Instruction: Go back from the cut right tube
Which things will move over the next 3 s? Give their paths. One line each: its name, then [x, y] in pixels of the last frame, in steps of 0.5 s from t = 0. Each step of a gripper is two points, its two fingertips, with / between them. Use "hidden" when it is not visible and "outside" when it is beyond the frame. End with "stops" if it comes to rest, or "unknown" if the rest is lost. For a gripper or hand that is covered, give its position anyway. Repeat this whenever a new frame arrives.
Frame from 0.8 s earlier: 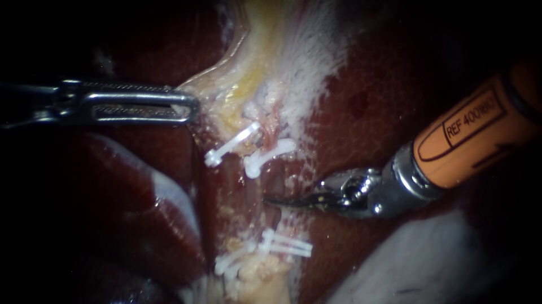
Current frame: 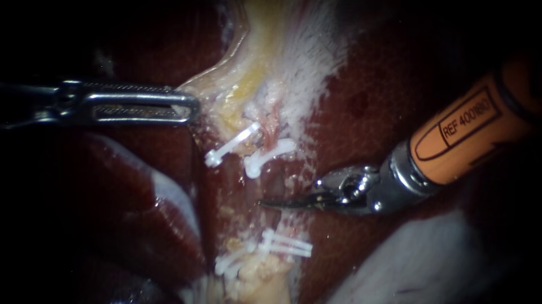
left gripper: [197, 101]/[198, 113] [197, 101]/[198, 113] [196, 101]/[197, 113] [194, 100]/[195, 112] [192, 100]/[193, 112] [205, 112]/[206, 123] [215, 121]/[216, 131]
right gripper: [258, 203]/[260, 204] [258, 204]/[254, 218] [268, 199]/[265, 223] [295, 182]/[300, 215] [322, 165]/[336, 208] [330, 159]/[345, 205] [332, 157]/[347, 203]

